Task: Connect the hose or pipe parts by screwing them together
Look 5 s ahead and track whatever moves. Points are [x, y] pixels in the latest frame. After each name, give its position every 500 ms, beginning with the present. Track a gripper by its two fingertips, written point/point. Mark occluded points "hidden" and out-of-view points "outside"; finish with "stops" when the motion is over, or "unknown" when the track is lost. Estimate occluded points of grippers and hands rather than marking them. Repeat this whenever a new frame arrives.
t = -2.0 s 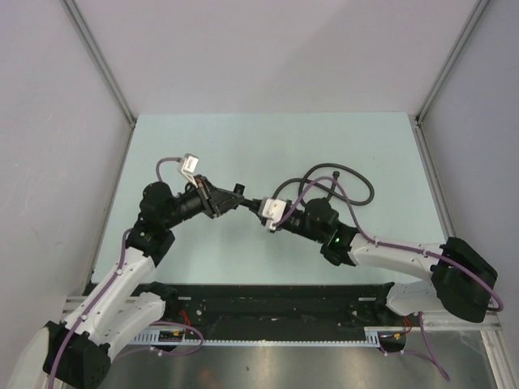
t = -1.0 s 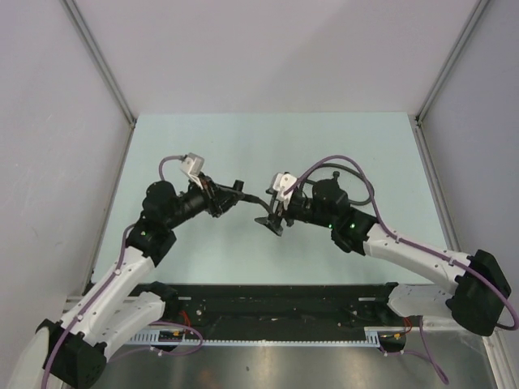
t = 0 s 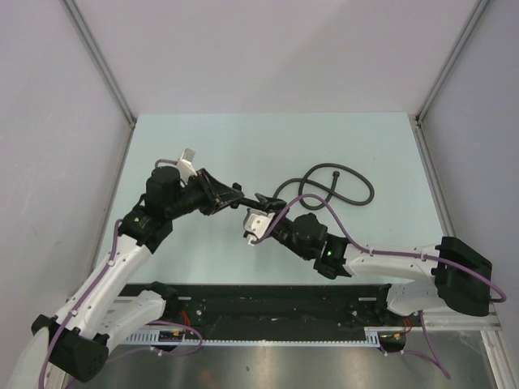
black T-shaped pipe fitting: [237, 197] [243, 203] [244, 203] [241, 193] [239, 197] [239, 198] [249, 211] [245, 210] [239, 209] [236, 208] [234, 200]
robot's left gripper: [240, 196]/[242, 194] [244, 197]/[247, 197] [247, 201]/[249, 205] [246, 193]/[248, 192] [241, 196]/[243, 193] [241, 198]/[244, 197] [251, 210]/[253, 214] [240, 195]/[242, 195] [238, 205]/[239, 202] [239, 208]/[241, 205] [246, 210]/[249, 213]
robot's right gripper: [248, 208]/[255, 195] [250, 208]/[252, 203] [257, 228]/[258, 210] [248, 219]/[260, 193] [255, 207]/[263, 193] [253, 209]/[256, 203] [259, 227]/[259, 222] [258, 223]/[271, 194] [247, 219]/[259, 198] [253, 212]/[253, 211] [258, 219]/[258, 216]

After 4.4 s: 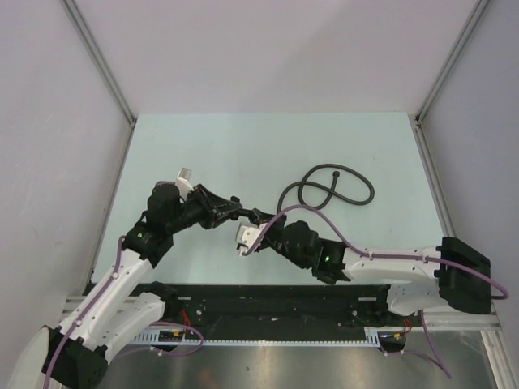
black T-shaped pipe fitting: [236, 209] [234, 201] [233, 193] [233, 191] [237, 198] [243, 204] [247, 211] [242, 204] [242, 201] [244, 200] [248, 206]
robot's left gripper: [239, 209]/[240, 205] [245, 209]/[248, 212] [238, 193]/[241, 195] [234, 191]/[236, 188] [241, 199]/[242, 195] [247, 203]/[249, 201] [250, 210]/[252, 214] [244, 199]/[246, 200] [244, 200]/[245, 197] [244, 203]/[246, 200] [250, 206]/[252, 208]
robot's right gripper: [252, 212]/[253, 211] [257, 217]/[257, 215] [265, 212]/[274, 188] [260, 210]/[274, 181] [257, 202]/[262, 188] [261, 212]/[262, 208] [263, 221]/[262, 218] [263, 203]/[276, 176] [254, 219]/[265, 189] [256, 207]/[258, 202] [258, 219]/[258, 213]

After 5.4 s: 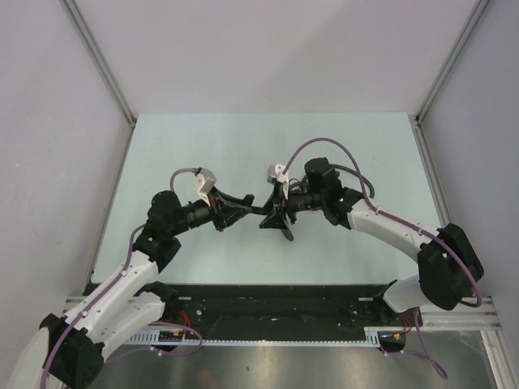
black T-shaped pipe fitting: [247, 205] [234, 190] [236, 189] [241, 195] [247, 206] [242, 197] [239, 189] [240, 192] [242, 200] [241, 199] [235, 190]
robot's left gripper: [248, 203]/[251, 207] [235, 188]/[238, 187] [239, 187]/[240, 184] [241, 193]/[242, 189] [249, 206]/[251, 208] [246, 200]/[248, 203] [241, 185]/[243, 184] [244, 195]/[245, 191] [245, 195]/[247, 194] [250, 207]/[252, 211] [234, 185]/[237, 184]
robot's right gripper: [260, 225]/[260, 212] [253, 215]/[266, 184] [251, 206]/[264, 180] [255, 197]/[258, 190] [259, 221]/[259, 215] [263, 223]/[267, 204] [252, 213]/[267, 184] [254, 198]/[258, 191] [252, 204]/[254, 198] [255, 224]/[254, 217] [255, 214]/[268, 184]

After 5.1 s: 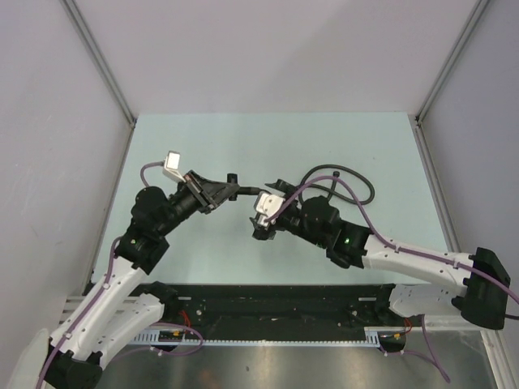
black T-shaped pipe fitting: [234, 187] [235, 190] [240, 194] [249, 202] [248, 201] [242, 191] [243, 193] [247, 197] [255, 204] [253, 202] [251, 201]
robot's left gripper: [235, 185]/[237, 184] [238, 188]/[239, 185] [243, 192]/[245, 190] [255, 205]/[257, 207] [250, 200]/[253, 201] [239, 186]/[241, 184] [242, 194]/[243, 190] [250, 194]/[252, 191] [259, 205]/[261, 208] [249, 193]/[252, 192] [252, 198]/[253, 194]
robot's right gripper: [251, 215]/[266, 184] [251, 200]/[261, 180] [254, 201]/[256, 196] [261, 219]/[262, 214] [264, 222]/[269, 198] [256, 216]/[270, 185] [253, 206]/[260, 189] [258, 201]/[260, 196] [265, 219]/[265, 214] [270, 206]/[285, 178] [261, 217]/[271, 187]

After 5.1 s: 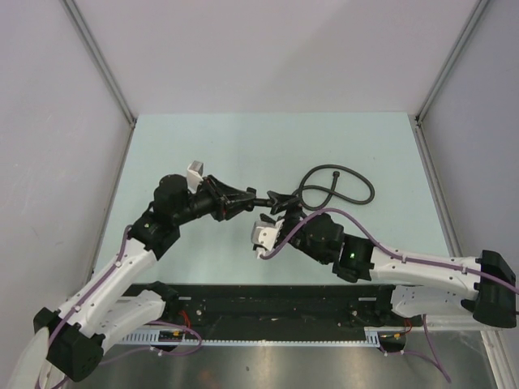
black T-shaped pipe fitting: [251, 200] [252, 204] [253, 200] [250, 189] [250, 186] [253, 195] [250, 201] [229, 200] [223, 202] [221, 205] [224, 207]
dark flexible hose: [319, 199] [318, 201] [318, 202] [317, 199] [318, 197] [319, 199] [316, 202] [308, 202] stops
robot's left gripper: [253, 199]/[254, 195] [254, 194]/[256, 191] [260, 207]/[262, 210] [245, 185]/[248, 185] [252, 189]/[254, 187] [252, 194]/[255, 192] [259, 201]/[261, 204] [226, 195]/[229, 194] [220, 201]/[222, 199] [215, 206]/[223, 200] [204, 187]/[222, 180]
robot's right gripper: [261, 213]/[267, 193] [264, 198]/[266, 194] [266, 219]/[266, 214] [263, 218]/[275, 187] [255, 212]/[268, 185] [259, 202]/[262, 196] [263, 219]/[264, 210] [277, 199]/[295, 177] [289, 193]/[312, 178] [292, 196]/[316, 185] [305, 192]/[332, 190]

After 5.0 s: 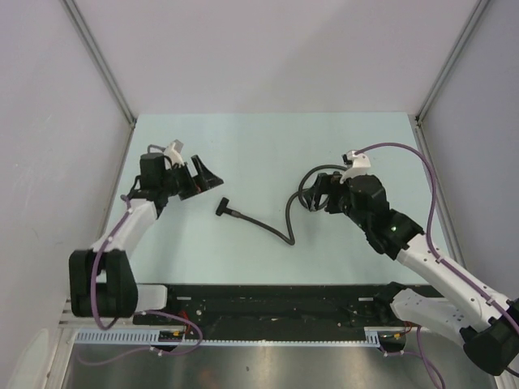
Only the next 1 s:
robot's left gripper: [204, 189]/[222, 181] [201, 177]/[221, 188] [197, 191]/[218, 196]

